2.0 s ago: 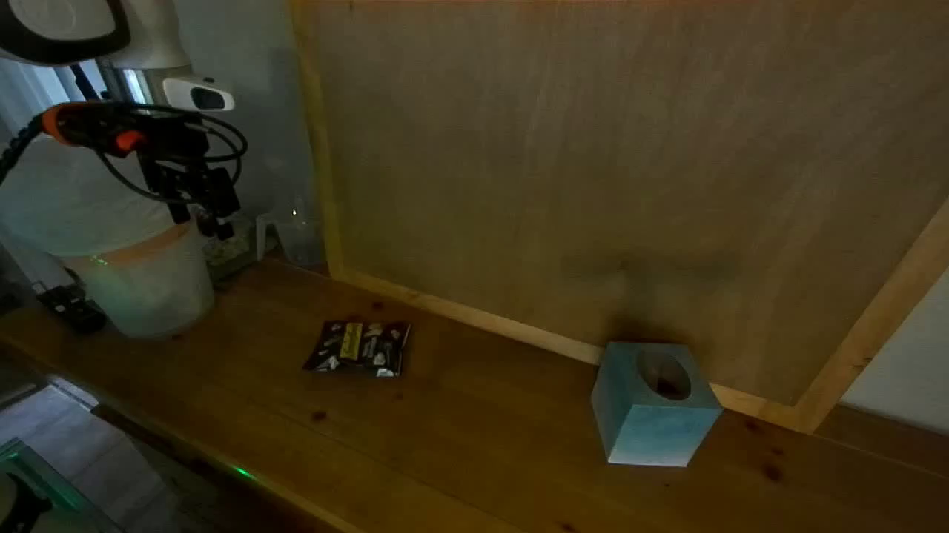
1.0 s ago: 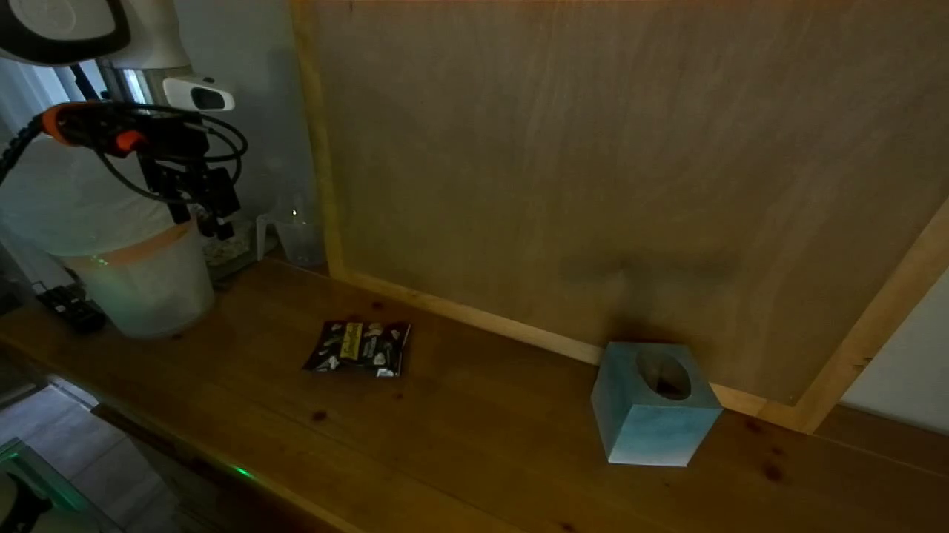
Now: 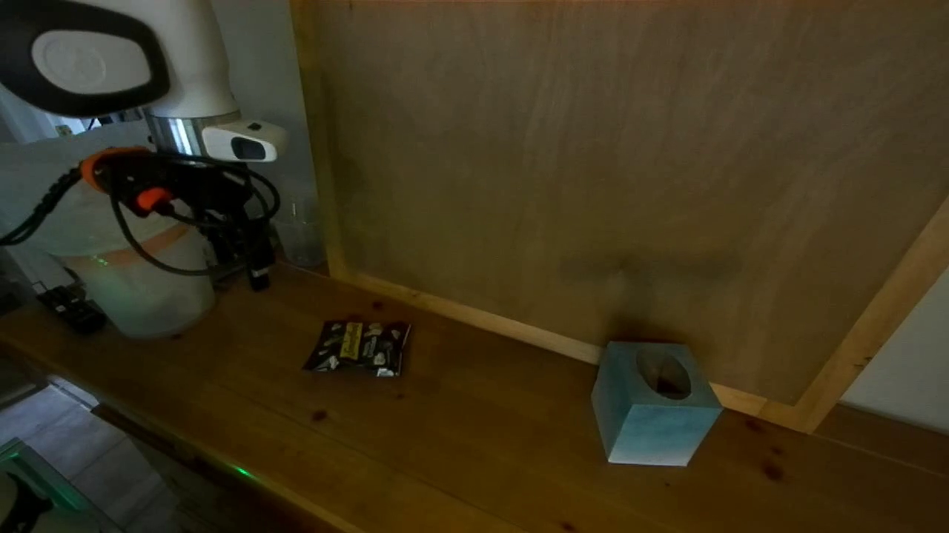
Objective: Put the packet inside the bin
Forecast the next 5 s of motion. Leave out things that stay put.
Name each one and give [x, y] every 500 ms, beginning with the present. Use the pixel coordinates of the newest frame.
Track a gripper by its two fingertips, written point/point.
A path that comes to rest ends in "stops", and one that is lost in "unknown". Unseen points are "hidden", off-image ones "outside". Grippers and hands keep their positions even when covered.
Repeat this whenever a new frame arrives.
black snack packet: [357, 348] [357, 348] [357, 348] [357, 348] [357, 348] [357, 348] [359, 346] [362, 344] [364, 341] [359, 304] [326, 233]
gripper: [261, 288]/[230, 264] [313, 303]/[286, 275] [317, 306]/[290, 278] [334, 335]/[312, 301] [363, 342]/[344, 303] [362, 363]/[348, 322] [355, 379]/[347, 347] [356, 365]/[354, 355] [359, 358]/[358, 354] [352, 327]/[350, 323] [333, 241]/[330, 238]

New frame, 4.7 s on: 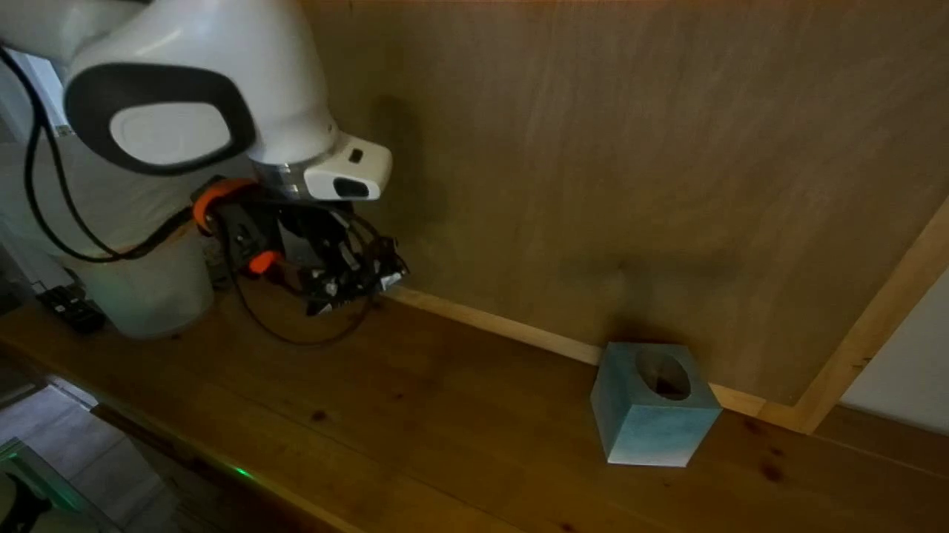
black snack packet: [353, 277] [302, 195] [225, 156] [146, 120] [106, 132] [111, 151] [119, 158] [125, 163] stops
gripper: [349, 291]/[346, 288] [308, 202]/[303, 200] [235, 135]/[229, 134] [169, 109]/[162, 108] [125, 134]/[117, 133] [124, 159]/[117, 158] [131, 173]/[124, 172] [138, 181]/[131, 181] [152, 169]/[110, 165] [151, 125]/[73, 108] [137, 87]/[51, 56]

